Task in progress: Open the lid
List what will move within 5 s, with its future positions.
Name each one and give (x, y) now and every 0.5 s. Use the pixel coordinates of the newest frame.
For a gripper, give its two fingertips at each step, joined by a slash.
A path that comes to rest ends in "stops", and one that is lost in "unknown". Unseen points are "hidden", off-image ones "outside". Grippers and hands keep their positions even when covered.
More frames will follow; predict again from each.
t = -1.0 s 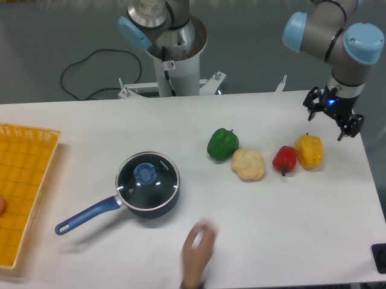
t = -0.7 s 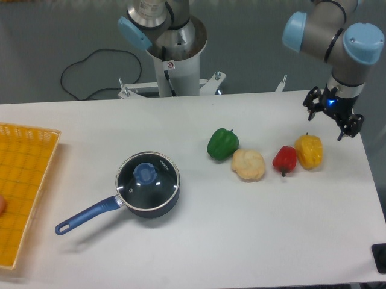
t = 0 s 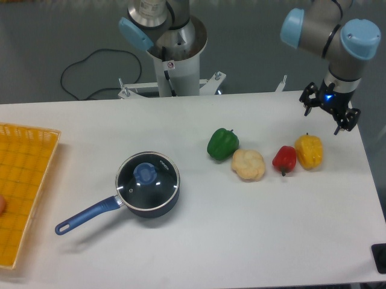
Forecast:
gripper: (336, 132)/(308, 115) (321, 134)/(292, 119) (294, 150)/(265, 134) (264, 164)/(239, 144) (214, 182)/(197, 157) (189, 183)/(176, 156) (170, 183)/(159, 156) (163, 186)/(152, 159) (157, 191)/(145, 164) (154, 192)/(142, 165) (150, 191)/(138, 164)

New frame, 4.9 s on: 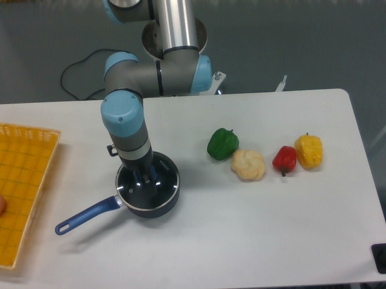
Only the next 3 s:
glass pot lid with blue knob: (148, 181) (148, 181) (148, 181) (147, 181) (148, 180) (157, 175) (163, 173)
gripper: (150, 191)/(139, 164) (151, 190)/(139, 163) (151, 187)/(142, 166) (150, 184)/(144, 170) (150, 182)/(145, 171) (154, 177)/(149, 166) (180, 173)/(173, 162)

